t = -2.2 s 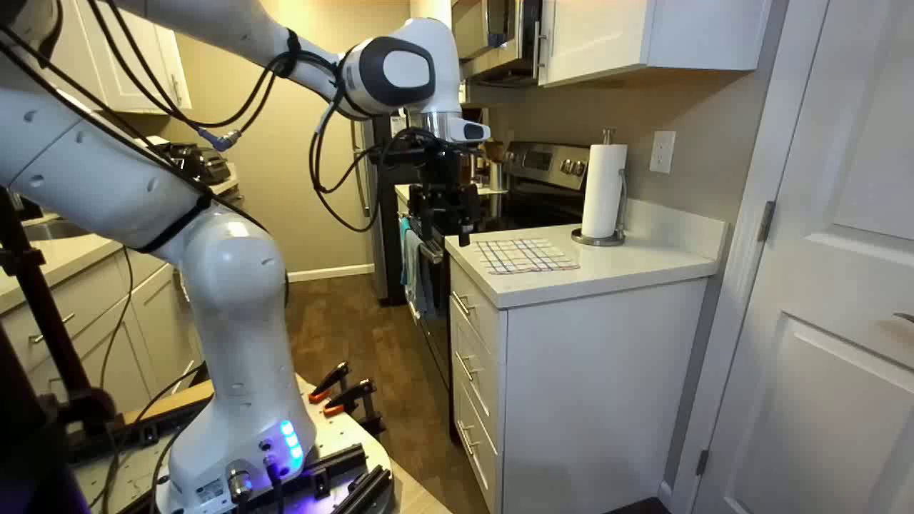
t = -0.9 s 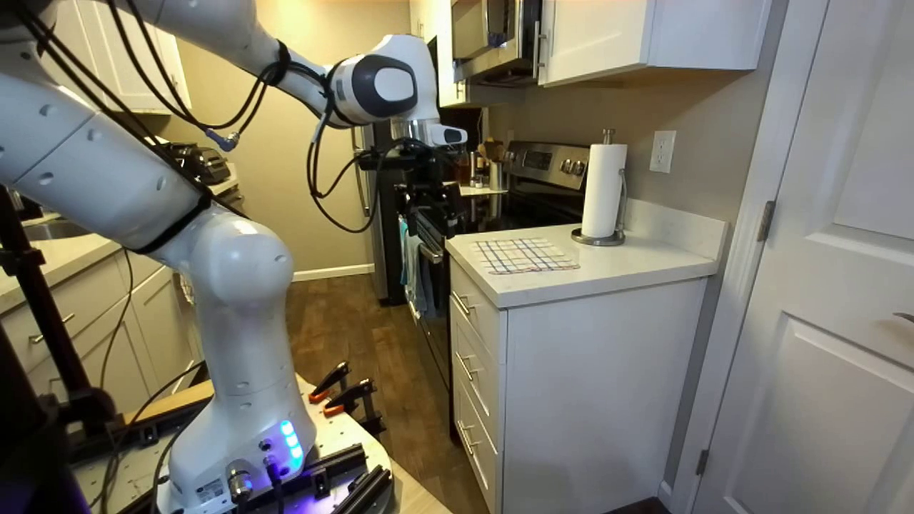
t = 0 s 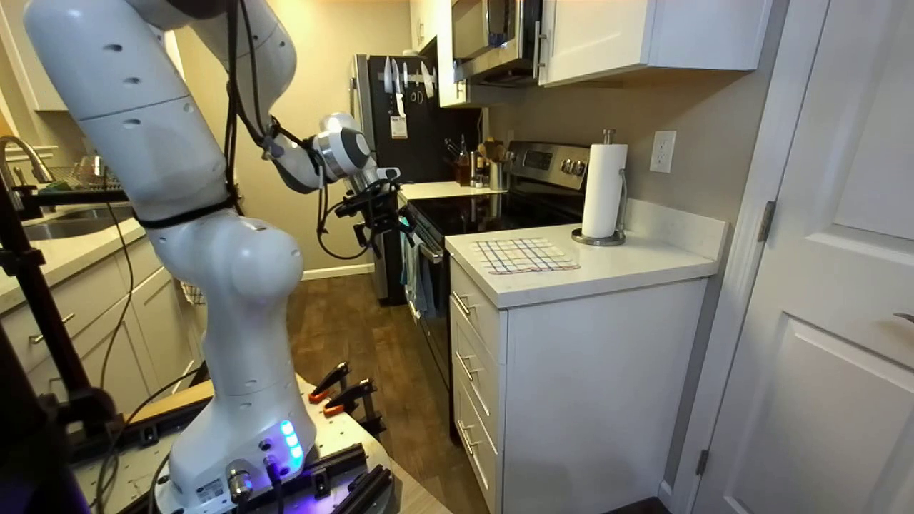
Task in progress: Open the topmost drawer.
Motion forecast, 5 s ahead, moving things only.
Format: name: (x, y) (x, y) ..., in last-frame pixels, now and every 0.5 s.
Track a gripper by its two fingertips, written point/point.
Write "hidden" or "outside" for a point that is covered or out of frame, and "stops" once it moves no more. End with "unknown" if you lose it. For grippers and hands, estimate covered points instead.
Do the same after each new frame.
gripper: (412, 247)/(382, 258) (425, 254)/(396, 267) (425, 254)/(396, 267) (428, 248)/(401, 263) (433, 253)/(408, 268) (441, 270)/(417, 283) (450, 275)/(427, 288) (456, 278)/(434, 292) (459, 286)/(437, 299) stops

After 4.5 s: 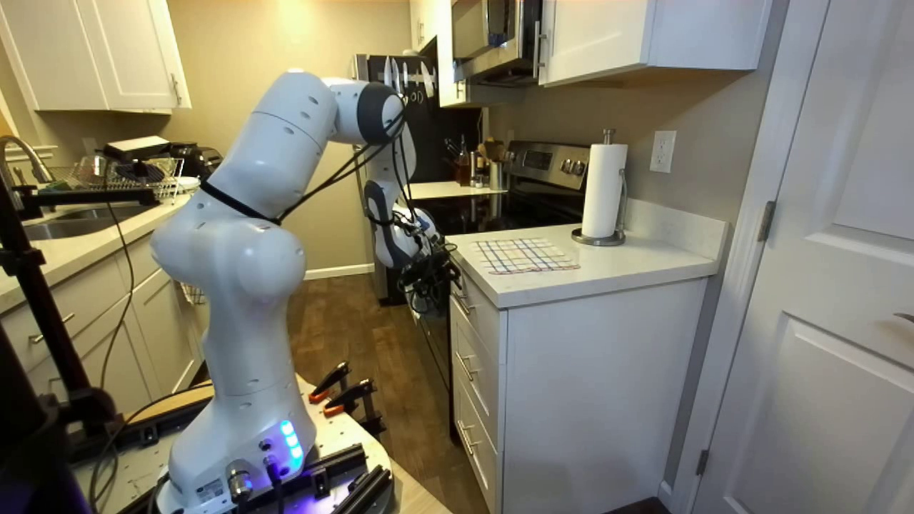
white drawer with metal handle: (476, 307) (476, 307) (476, 307) (476, 307) (476, 307) (475, 307) (472, 308) (464, 310) (442, 315) (430, 316) (434, 316)
gripper: (460, 289)/(438, 302) (457, 291)/(435, 304) (457, 292)/(434, 305) (459, 296)/(436, 308) (458, 296)/(435, 308) (455, 297)/(431, 311) (449, 298)/(425, 312) (444, 299)/(420, 312) (381, 319)/(355, 330) (355, 310)/(329, 319) (365, 301)/(340, 308)

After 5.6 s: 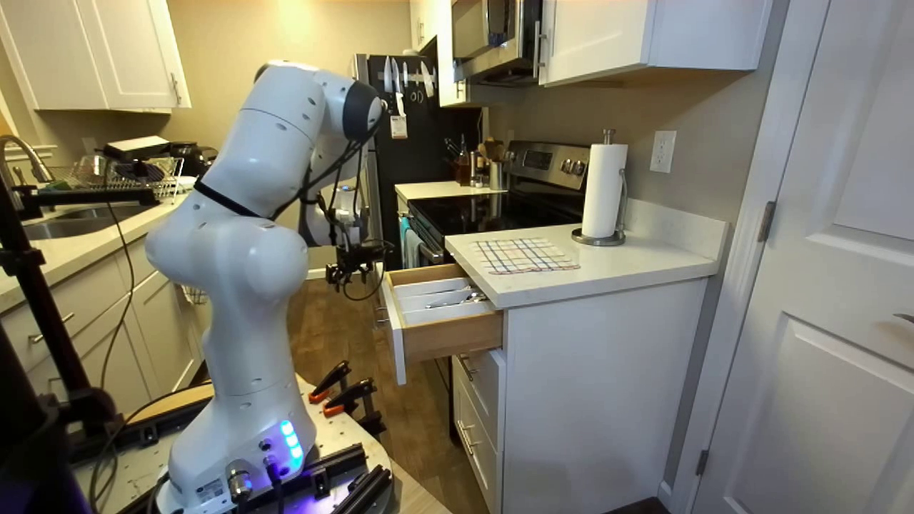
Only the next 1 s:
gripper: (363, 283)/(339, 291) (367, 260)/(342, 269) (371, 252)/(346, 261)

